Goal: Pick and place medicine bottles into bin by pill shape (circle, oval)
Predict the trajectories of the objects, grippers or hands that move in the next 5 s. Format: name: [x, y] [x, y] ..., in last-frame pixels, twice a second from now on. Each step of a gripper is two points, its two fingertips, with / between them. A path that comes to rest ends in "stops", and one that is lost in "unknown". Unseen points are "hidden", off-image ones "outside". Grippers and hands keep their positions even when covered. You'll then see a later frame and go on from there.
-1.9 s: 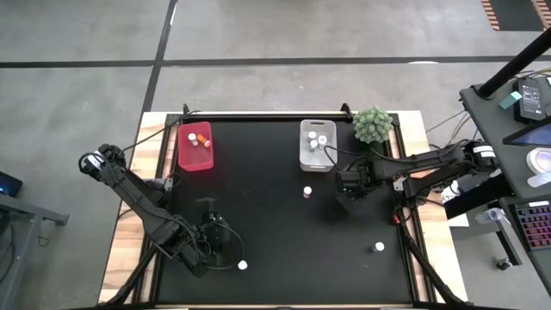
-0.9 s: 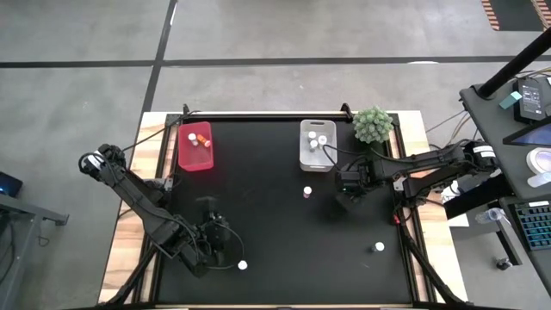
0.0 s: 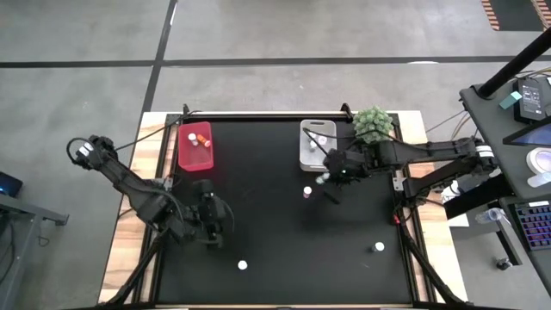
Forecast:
clear medicine bottle with teal pills: [323, 178] [288, 162] [266, 159] [256, 163] [256, 164] [256, 164] [259, 178] [260, 187] stops
left gripper: [211, 204]/[215, 221] [215, 180]/[221, 197] [222, 162]/[230, 177] [240, 157]/[245, 172] [253, 159]/[255, 172] [256, 161]/[257, 171] [258, 174]/[259, 183] [260, 183]/[260, 192] [261, 183]/[261, 192] [261, 182]/[261, 190] [259, 179]/[259, 194]
right gripper: [325, 173]/[327, 182] [290, 157]/[292, 166] [267, 153]/[270, 162] [258, 157]/[261, 165] [257, 158]/[260, 166] [258, 154]/[261, 169] [265, 155]/[269, 168] [280, 170]/[285, 187] [272, 177]/[276, 193] [262, 177]/[265, 192] [261, 179]/[263, 190]

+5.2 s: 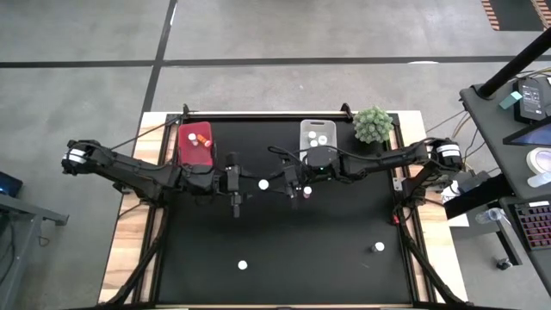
clear medicine bottle with teal pills: [263, 185] [270, 179] [270, 179] [268, 175] [239, 158] [205, 143] [194, 143] [194, 145] hidden hidden hidden
left gripper: [257, 177]/[257, 195] [262, 172]/[262, 190] [272, 173]/[273, 186] [269, 172]/[271, 180] [238, 155]/[243, 162] [202, 143]/[210, 147] [190, 144]/[198, 146] [191, 147]/[199, 148] [191, 145]/[200, 148] [191, 141]/[203, 147] [191, 138]/[206, 146]
right gripper: [262, 180]/[263, 189] [268, 175]/[269, 183] [268, 174]/[269, 184] [268, 167]/[270, 181] [271, 155]/[272, 169] [273, 152]/[273, 165] stops

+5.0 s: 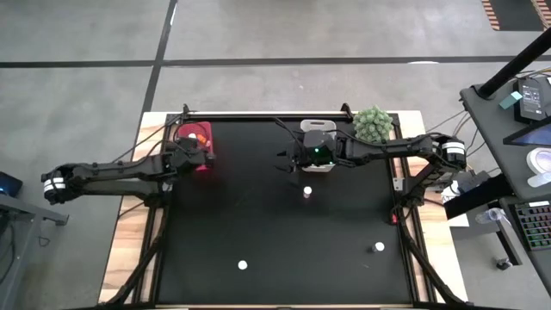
medicine bottle with pink pills: [307, 192] hidden hidden hidden hidden hidden [300, 188] [284, 188] [275, 184] stops
left gripper: [191, 138]/[206, 146] [208, 141]/[219, 153] [221, 144]/[228, 155] [224, 142]/[231, 153] [224, 142]/[231, 152] [224, 142]/[231, 152] [224, 142]/[231, 152] [230, 147]/[234, 157] [242, 167]/[242, 178] [259, 180]/[256, 192] [271, 183]/[267, 195]
right gripper: [275, 154]/[275, 167] [292, 162]/[290, 176] [308, 173]/[304, 188] [309, 179]/[306, 195] [308, 184]/[306, 196] [308, 187]/[306, 195] [301, 183]/[300, 191] [285, 182]/[286, 191] [277, 179]/[278, 187] stops

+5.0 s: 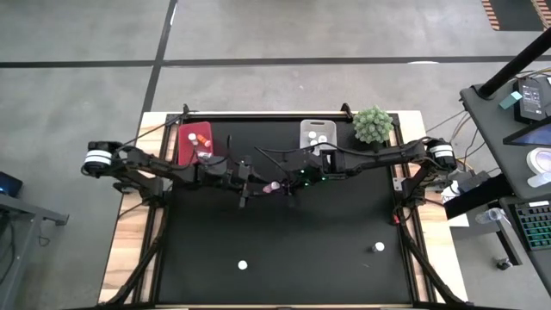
right gripper: [274, 181]/[276, 189] [274, 181]/[276, 189] [275, 176]/[277, 191] [278, 168]/[281, 184] [276, 173]/[277, 189] [269, 177]/[269, 193] [266, 178]/[266, 191] [266, 178]/[266, 188] [268, 180]/[269, 189] stops

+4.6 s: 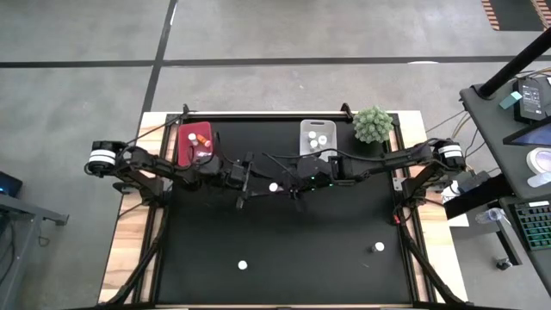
medicine bottle with pink pills: [275, 188] [275, 186] [275, 186] [275, 185] [274, 183] [242, 164] [203, 140] [197, 143] stops
left gripper: [272, 178]/[268, 195] [278, 179]/[274, 195] [278, 180]/[275, 193] [277, 181]/[275, 192] [275, 180]/[274, 189] [242, 162]/[244, 169] [201, 140]/[208, 145] [195, 144]/[202, 147] [191, 146]/[199, 149] stops
right gripper: [272, 183]/[275, 191] [272, 181]/[275, 190] [272, 181]/[275, 189] [272, 180]/[275, 190] [273, 176]/[275, 190] [276, 166]/[276, 180] [279, 154]/[278, 167] [277, 154]/[276, 166] stops

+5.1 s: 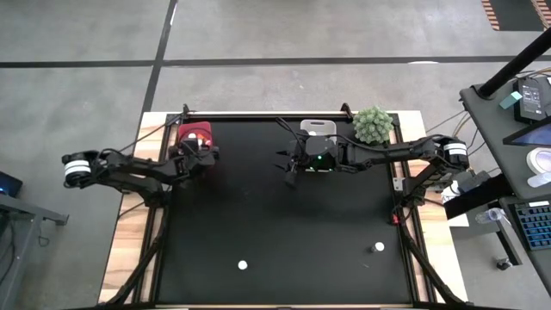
left gripper: [189, 145]/[203, 150] [186, 139]/[202, 145] [212, 132]/[220, 139] [236, 144]/[241, 153] [256, 186]/[257, 197] [267, 227]/[265, 239] [263, 250]/[261, 262] [236, 249]/[235, 264] [217, 243]/[217, 260] [210, 239]/[212, 256] [208, 238]/[210, 255]
right gripper: [275, 152]/[274, 164] [275, 152]/[274, 164] [276, 154]/[275, 166] [276, 168]/[278, 182] [277, 189]/[282, 206] [298, 230]/[305, 248] [308, 250]/[315, 268] [303, 247]/[310, 266] [295, 245]/[302, 264] [280, 244]/[286, 265] [256, 249]/[261, 269]

